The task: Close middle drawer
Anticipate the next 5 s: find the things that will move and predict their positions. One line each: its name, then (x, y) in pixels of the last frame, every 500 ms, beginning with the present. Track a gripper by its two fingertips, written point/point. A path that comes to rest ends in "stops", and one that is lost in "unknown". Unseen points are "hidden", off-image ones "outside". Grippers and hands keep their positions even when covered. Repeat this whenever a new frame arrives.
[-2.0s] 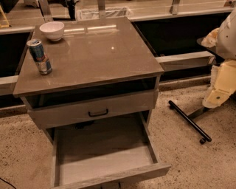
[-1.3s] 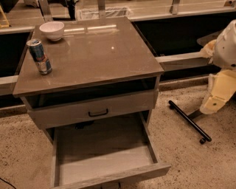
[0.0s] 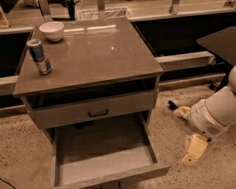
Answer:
grey wooden drawer with black handle: (105, 154) (105, 154) (105, 154) (105, 154) (105, 154) (105, 154) (105, 154) (104, 151) (102, 146) stops
robot gripper: (174, 113)/(186, 163) (164, 122)/(174, 171) (154, 131)/(162, 178) (142, 145)/(146, 184) (132, 168)/(133, 186) (127, 184)/(127, 187) (123, 187)/(124, 188) (121, 173)/(128, 188) (122, 158)/(130, 188) (119, 154)/(126, 187) (117, 153)/(116, 180)

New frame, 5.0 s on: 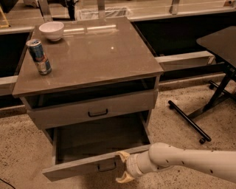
grey wooden drawer with black handle: (101, 145) (102, 145) (102, 146) (102, 146) (102, 146) (102, 146) (102, 146) (101, 143) (101, 139) (100, 137) (100, 137)
robot gripper: (117, 153)/(116, 180) (115, 158)/(115, 176) (114, 164)/(114, 172) (114, 167)/(114, 169) (115, 164)/(116, 166) (118, 165)/(118, 167) (121, 164)/(121, 166) (123, 157)/(124, 173) (125, 150)/(126, 181) (125, 147)/(126, 184) (123, 151)/(124, 179)

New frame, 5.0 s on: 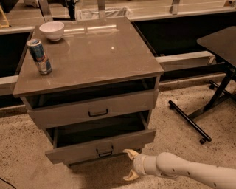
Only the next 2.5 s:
grey wooden drawer with black handle: (100, 137) (100, 137) (100, 137) (100, 135) (99, 130) (99, 130)
robot gripper: (123, 151)/(124, 179) (123, 155)/(124, 164) (124, 151)/(124, 154) (124, 142)/(124, 153) (124, 128)/(125, 163) (124, 130)/(124, 164)

